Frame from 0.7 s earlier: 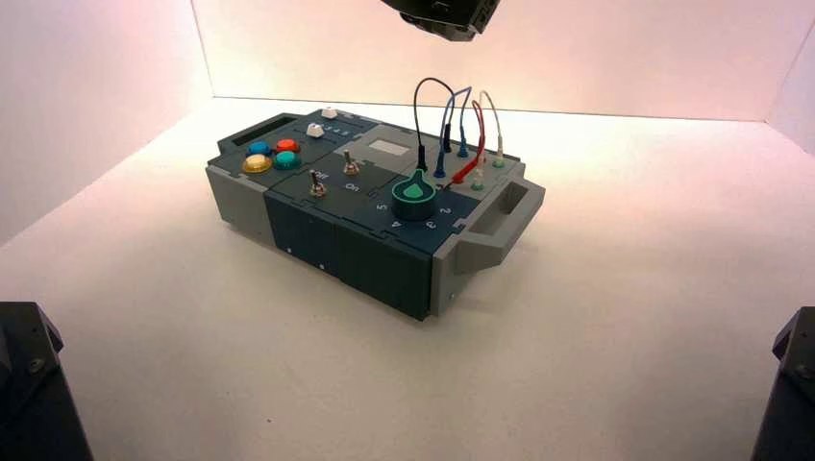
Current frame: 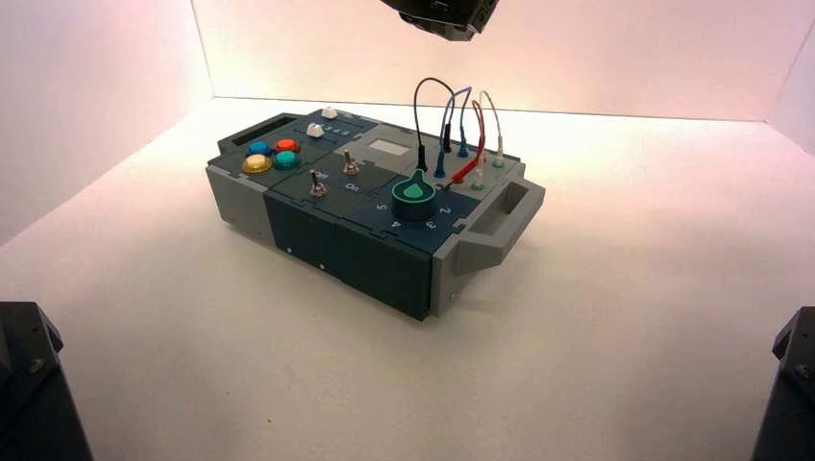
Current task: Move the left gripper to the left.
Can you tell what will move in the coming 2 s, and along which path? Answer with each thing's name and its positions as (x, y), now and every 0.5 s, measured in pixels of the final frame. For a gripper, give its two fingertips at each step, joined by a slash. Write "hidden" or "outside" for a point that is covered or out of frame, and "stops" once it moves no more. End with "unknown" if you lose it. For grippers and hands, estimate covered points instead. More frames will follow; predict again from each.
robot's left gripper: (465, 31)/(466, 31) (455, 30)/(456, 30) (381, 39)/(382, 40) (304, 33)/(304, 33) (229, 19)/(229, 20)

